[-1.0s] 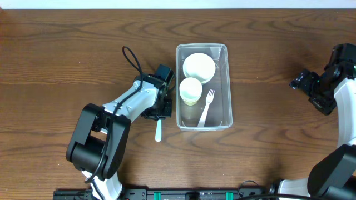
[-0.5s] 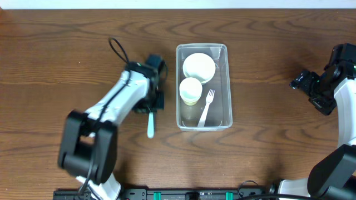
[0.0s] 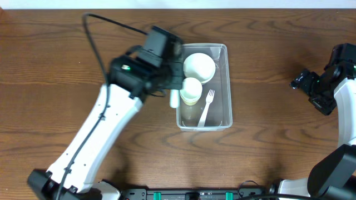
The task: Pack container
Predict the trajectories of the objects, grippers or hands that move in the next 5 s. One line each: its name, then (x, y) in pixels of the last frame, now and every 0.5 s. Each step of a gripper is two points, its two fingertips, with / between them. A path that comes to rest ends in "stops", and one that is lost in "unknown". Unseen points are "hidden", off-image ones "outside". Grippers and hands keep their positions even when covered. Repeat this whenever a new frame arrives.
light teal plastic spoon: (176, 82) (213, 100) (214, 108) stops
robot's left gripper: (179, 74)/(181, 74) (217, 95)/(219, 95) (204, 81)/(219, 84) (92, 71)/(121, 64) (72, 74)/(108, 66) (72, 74)/(108, 66) (72, 74)/(108, 66) (72, 74)/(108, 66) (72, 74)/(108, 66) (72, 74)/(108, 66) (65, 77)/(103, 69)
robot's right gripper: (293, 87)/(316, 106) (293, 87)/(316, 106) (293, 87)/(316, 106) (293, 87)/(316, 106) (293, 87)/(316, 106) (274, 77)/(303, 91) (277, 97)/(312, 99) (257, 130)/(287, 128) (253, 133)/(282, 131) stops

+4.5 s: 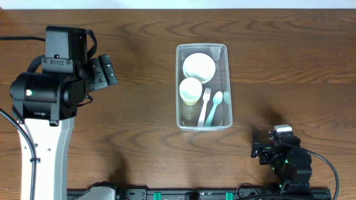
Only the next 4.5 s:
robot's left gripper: (72, 74)/(108, 66) (62, 76)/(101, 69) (73, 107)/(107, 100) (87, 125)/(117, 120) stops

